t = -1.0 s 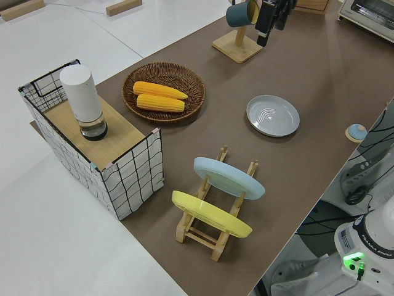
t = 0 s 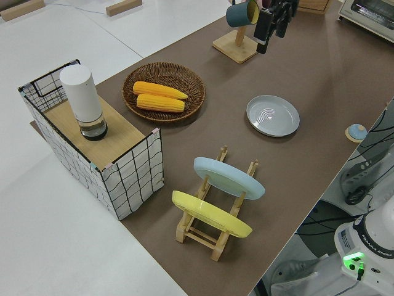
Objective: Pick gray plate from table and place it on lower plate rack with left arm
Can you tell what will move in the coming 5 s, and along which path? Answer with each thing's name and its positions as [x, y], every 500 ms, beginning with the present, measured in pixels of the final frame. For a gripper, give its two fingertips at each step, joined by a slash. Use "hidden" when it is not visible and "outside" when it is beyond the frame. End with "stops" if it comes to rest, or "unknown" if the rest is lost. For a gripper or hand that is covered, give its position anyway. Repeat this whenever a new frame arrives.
gray plate: [273, 116] [273, 116] [273, 116] [273, 116] [273, 116] [272, 116] [270, 115] [264, 112] [261, 106] [258, 104] [249, 117]
robot gripper: [261, 52]/[280, 36] [251, 89]/[268, 73] [254, 108]/[269, 92] [258, 127]/[270, 110] [261, 135]/[269, 121] [263, 134]/[267, 126] [262, 131]/[264, 127] [258, 125]/[260, 121] [256, 117]/[258, 113] [254, 111]/[255, 107] [246, 114]/[248, 111]

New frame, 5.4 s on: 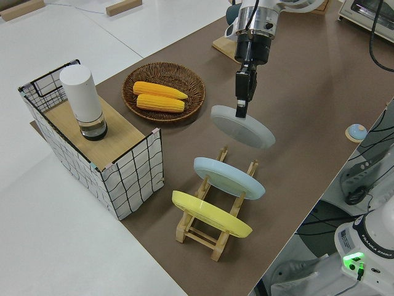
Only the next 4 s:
gray plate: [243, 127] [241, 135] [239, 143] [239, 148] [240, 150] stops
robot gripper: [240, 117]/[242, 114] [238, 125]/[240, 121] [236, 132]/[238, 128] [236, 133]/[239, 129] [240, 120]/[245, 115] [244, 106]/[250, 101] [245, 83]/[256, 75] [245, 54]/[261, 42] [245, 33]/[265, 18]

